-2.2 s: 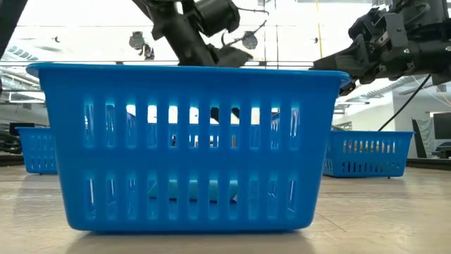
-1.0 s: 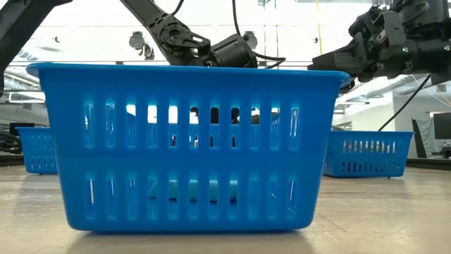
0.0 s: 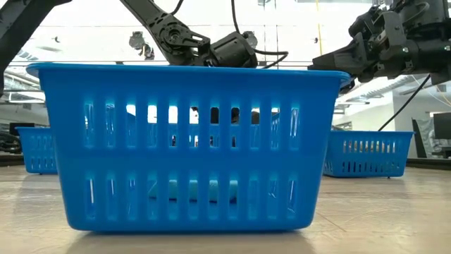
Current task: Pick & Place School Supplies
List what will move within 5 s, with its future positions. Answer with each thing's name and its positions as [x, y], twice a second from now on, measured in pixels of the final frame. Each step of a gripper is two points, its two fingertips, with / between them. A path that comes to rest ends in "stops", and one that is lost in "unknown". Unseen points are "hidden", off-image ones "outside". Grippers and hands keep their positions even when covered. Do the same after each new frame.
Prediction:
light blue eraser: hidden hidden hidden [210, 35] [203, 94] [202, 157] [195, 188] stops
robot's left gripper: [245, 163]/[248, 164] [242, 135]/[245, 135] [233, 61]/[235, 58] [200, 13]/[199, 5] [193, 116]/[191, 114] [201, 130]/[196, 125] [196, 99]/[190, 85] [216, 82]/[226, 69] [207, 157]/[221, 155] [239, 148]/[253, 141] [267, 152]/[273, 152]

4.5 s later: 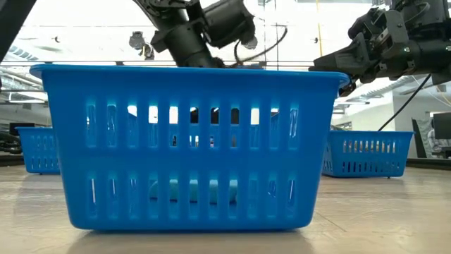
blue plastic basket: [58, 150] [58, 150] [58, 150] [58, 150] [58, 150] [58, 150] [53, 150] [48, 149] stops
robot's left gripper: [239, 148]/[253, 141] [267, 152]/[273, 152] [252, 177]/[252, 177] [219, 182]/[219, 182] [195, 188]/[195, 188] [162, 140]/[165, 142] [142, 162]/[162, 166] [141, 173]/[162, 176] [154, 173]/[159, 174] [179, 119]/[181, 118] [200, 38]/[199, 31]

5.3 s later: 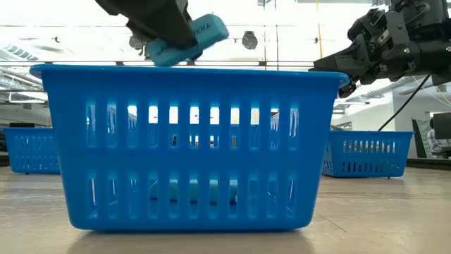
light blue eraser: [187, 40] [180, 119] [188, 143] [194, 158] stops
light blue eraser: hidden hidden hidden hidden hidden hidden hidden hidden hidden [203, 52] [189, 67]
robot's left gripper: [198, 51]/[196, 47] [197, 115]/[193, 111] [209, 113]/[200, 102] [211, 66]/[215, 53] [186, 121]/[196, 117] [179, 164]/[191, 164] [182, 171]/[195, 171] [186, 169]/[189, 169] [203, 121]/[206, 119] [209, 49]/[208, 42] [189, 52]/[181, 37]

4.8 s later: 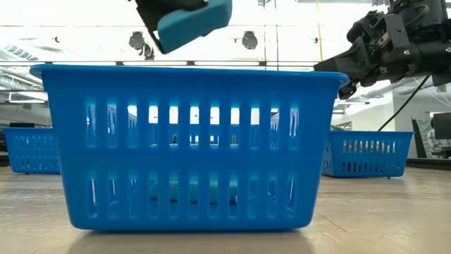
light blue eraser: [195, 23] [182, 133] [185, 161] [189, 189] stops
robot's left gripper: [204, 27]/[201, 15] [189, 130]/[183, 119] [212, 137]/[208, 128] [218, 134]/[209, 89] [213, 36]/[205, 0] [151, 70]/[157, 62] [103, 119]/[120, 118] [90, 147]/[108, 149] [100, 151]/[117, 153] [103, 161]/[119, 165] [103, 164]/[121, 166]

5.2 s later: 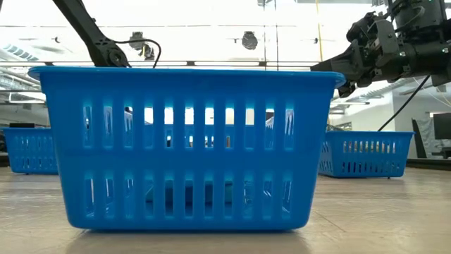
pink eraser: hidden hidden hidden hidden hidden hidden [45, 119] [46, 124] [44, 138] [41, 159] [41, 164]
robot's left gripper: [103, 164]/[121, 166] [105, 161]/[124, 163] [117, 162]/[123, 163] [116, 152]/[119, 153] [118, 116]/[121, 116] [94, 102]/[97, 101] [77, 122]/[81, 121] [77, 123]/[80, 122] [73, 135]/[77, 134] [73, 135]/[80, 133] [79, 125]/[94, 117]

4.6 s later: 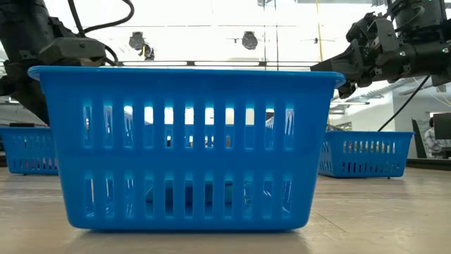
robot's left gripper: [72, 135]/[82, 133] [86, 117]/[101, 109] [120, 104]/[134, 99] [139, 131]/[152, 130] [155, 157]/[169, 154] [156, 159]/[170, 156] [153, 150]/[167, 149] [148, 161]/[163, 161] [150, 164]/[159, 164] [165, 153]/[168, 152] [153, 103]/[156, 102]

